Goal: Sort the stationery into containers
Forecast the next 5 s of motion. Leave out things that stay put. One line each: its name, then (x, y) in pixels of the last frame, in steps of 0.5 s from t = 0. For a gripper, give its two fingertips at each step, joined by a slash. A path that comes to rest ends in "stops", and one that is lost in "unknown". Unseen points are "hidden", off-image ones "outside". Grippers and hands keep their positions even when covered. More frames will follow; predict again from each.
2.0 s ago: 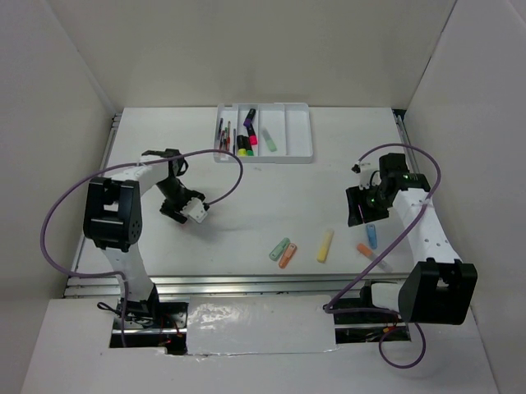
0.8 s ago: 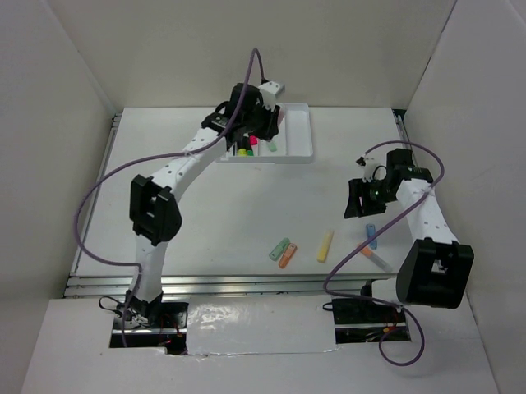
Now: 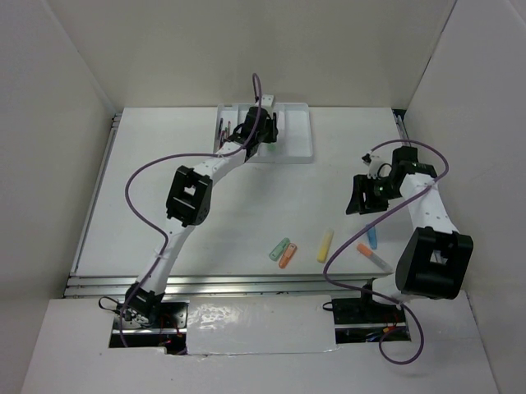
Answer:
yellow highlighter: (325, 245) (325, 245) (325, 245) (325, 245) (325, 245) (323, 244) (312, 223) (301, 191) hidden (289, 148) (279, 118)
robot's left gripper: (271, 131)/(277, 131) (266, 131)/(282, 134) (225, 108)/(250, 110) (203, 157)/(229, 160) (197, 154)/(223, 156) (214, 162)/(239, 169) (238, 184)/(259, 192) (285, 185)/(304, 195) (287, 187)/(304, 194) (294, 183)/(299, 185) (266, 125)/(272, 125)
robot's right gripper: (347, 212)/(359, 212) (348, 210)/(360, 211) (346, 235)/(359, 233) (325, 240)/(342, 236) (315, 244)/(330, 243) (318, 243)/(326, 243) (308, 217)/(313, 218) (298, 183)/(301, 185) (297, 177)/(301, 179) (311, 170)/(317, 175) (374, 182)/(385, 188)

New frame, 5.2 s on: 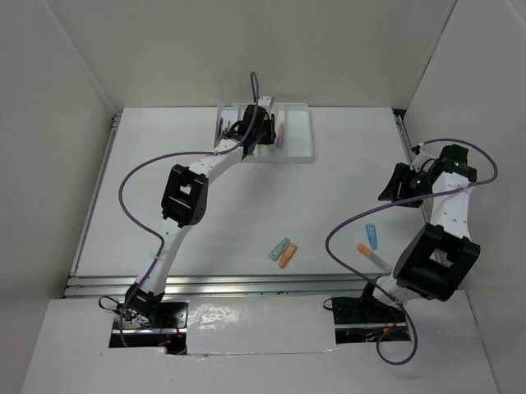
yellow highlighter: (279, 124) (277, 126) hidden (275, 135) hidden hidden (275, 135) stops
orange-capped translucent highlighter: (374, 257) (374, 257) (374, 257) (374, 257) (374, 257) (373, 257) (372, 257) hidden hidden (309, 218) (302, 218)
robot's left gripper: (270, 134)/(275, 135) (269, 135)/(274, 136) (265, 135)/(276, 137) (267, 131)/(285, 136) (262, 131)/(283, 137) (257, 140)/(278, 146) (253, 141)/(273, 145) (242, 146)/(262, 147) (265, 172)/(281, 180) (283, 205)/(295, 217) (292, 212)/(302, 227)
robot's right gripper: (380, 198)/(391, 202) (389, 217)/(402, 219) (382, 224)/(393, 225) (368, 235)/(374, 232) (361, 251)/(368, 245) (358, 251)/(364, 245) (358, 250)/(362, 246) (346, 213)/(349, 207) (314, 225)/(312, 219) (294, 222)/(291, 217) (290, 230)/(287, 225)

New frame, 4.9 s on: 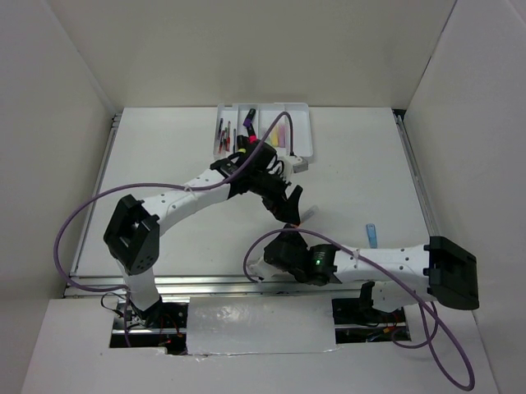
orange-capped translucent highlighter: (302, 218) (301, 217) (299, 220) (296, 225) (298, 224) (298, 224) (296, 219) (292, 179) (286, 124) hidden hidden
robot's left gripper: (289, 209)/(300, 223) (297, 218)/(303, 228) (299, 228)/(300, 229) (292, 211)/(299, 220) (289, 208)/(297, 218) (292, 220)/(298, 229) (295, 224)/(297, 227) (293, 188)/(296, 191) (283, 113)/(288, 115) (274, 124)/(278, 124) (268, 130)/(273, 131)
robot's right gripper: (290, 230)/(286, 225) (285, 229)/(282, 224) (286, 232)/(283, 226) (286, 234)/(283, 228) (289, 235)/(285, 230) (286, 234)/(283, 229) (286, 233)/(282, 227) (289, 233)/(279, 216) (320, 204)/(331, 184) (362, 199)/(382, 196) (366, 208)/(383, 209)

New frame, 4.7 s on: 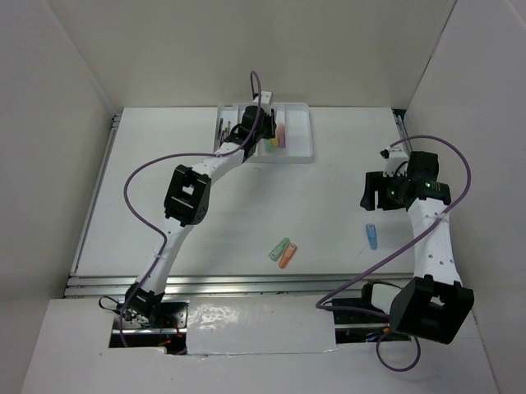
small blue cutter: (372, 236) (372, 236) (372, 236) (371, 236) (370, 236) (357, 194) (300, 122) (292, 134) (288, 144) hidden hidden
robot's left gripper: (271, 125)/(275, 125) (268, 131)/(273, 132) (262, 133)/(274, 134) (256, 102)/(275, 108) (224, 158)/(244, 164) (218, 168)/(238, 175) (226, 177)/(245, 184) (243, 209)/(260, 220) (259, 229)/(271, 241) (269, 246)/(279, 258) (275, 236)/(280, 242)
robot's right gripper: (362, 203)/(381, 202) (370, 212)/(388, 214) (377, 220)/(394, 221) (375, 231)/(390, 231) (365, 238)/(376, 237) (359, 207)/(364, 206) (296, 124)/(301, 123) (289, 134)/(296, 132) (297, 134)/(310, 134) (334, 155)/(347, 156) (343, 167)/(355, 169)

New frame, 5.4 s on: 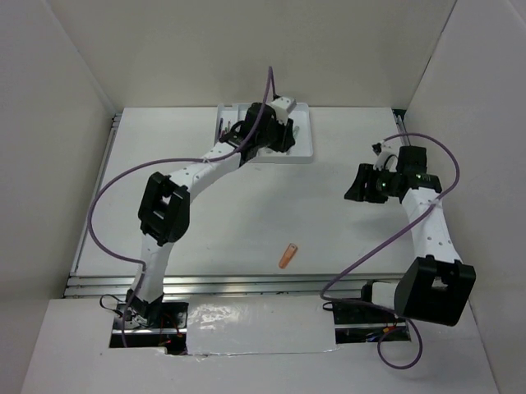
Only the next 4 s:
small green cutter: (293, 137) (295, 141) (297, 146) (299, 150) stops
small orange cutter: (288, 255) (288, 255) (288, 255) (288, 255) (287, 255) (276, 228) (277, 198) (289, 165) (299, 140)
robot's left gripper: (289, 140)/(295, 143) (297, 141)/(302, 143) (288, 124)/(304, 131) (210, 107)/(228, 115) (211, 139)/(228, 148) (212, 142)/(228, 150) (209, 148)/(227, 152) (205, 153)/(227, 156) (182, 155)/(205, 155)
robot's right gripper: (345, 196)/(356, 197) (340, 215)/(352, 212) (330, 232)/(341, 220) (299, 256)/(296, 238) (291, 261)/(283, 244) (288, 253)/(285, 248) (290, 138)/(293, 133) (292, 135)/(297, 133) (290, 137)/(306, 133)

